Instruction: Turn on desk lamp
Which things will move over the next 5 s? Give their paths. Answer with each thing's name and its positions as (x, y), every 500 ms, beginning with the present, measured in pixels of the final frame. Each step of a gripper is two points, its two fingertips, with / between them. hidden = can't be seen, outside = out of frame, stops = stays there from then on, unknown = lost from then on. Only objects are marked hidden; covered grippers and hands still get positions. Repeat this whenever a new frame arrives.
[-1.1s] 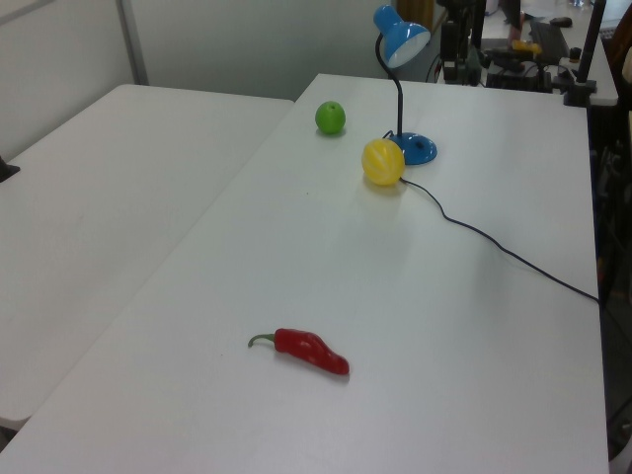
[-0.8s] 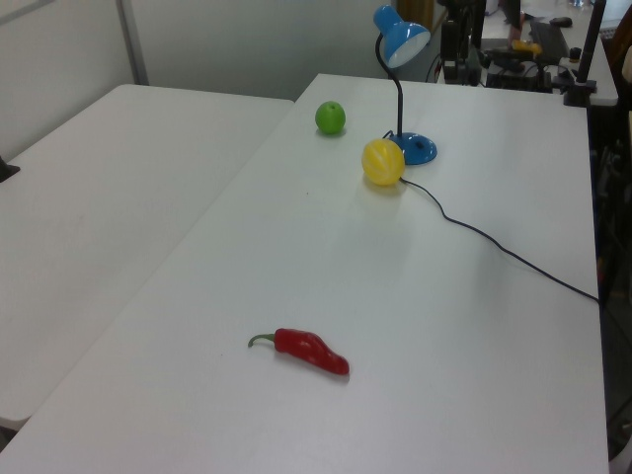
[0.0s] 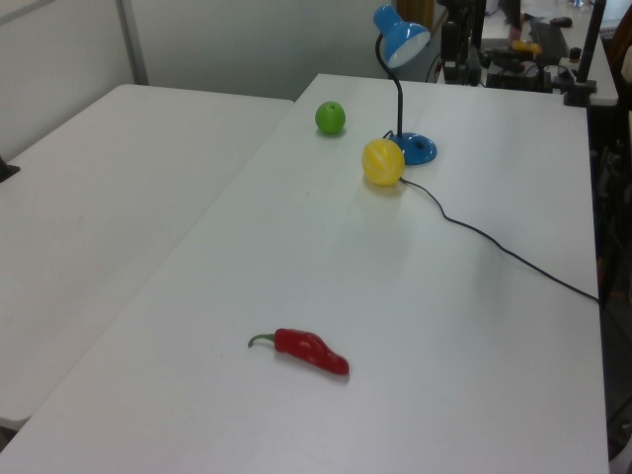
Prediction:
gripper: (461, 60)/(452, 79) (458, 70)/(454, 79) (456, 75)/(456, 75) (468, 84)/(468, 84) (463, 117)/(463, 117) (446, 132)/(446, 132) (430, 135)/(430, 135) (426, 138)/(426, 138) (421, 139)/(420, 139) stops

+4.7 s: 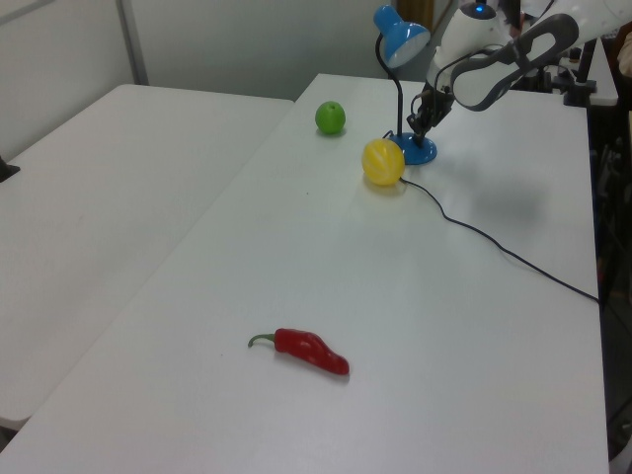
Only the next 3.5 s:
gripper: (417, 141)/(417, 141) (417, 141)/(417, 141) (416, 141)/(416, 141) (416, 137)/(415, 137) (423, 138)/(422, 138) (424, 133)/(423, 133) (433, 114)/(433, 114) (454, 85)/(451, 89)

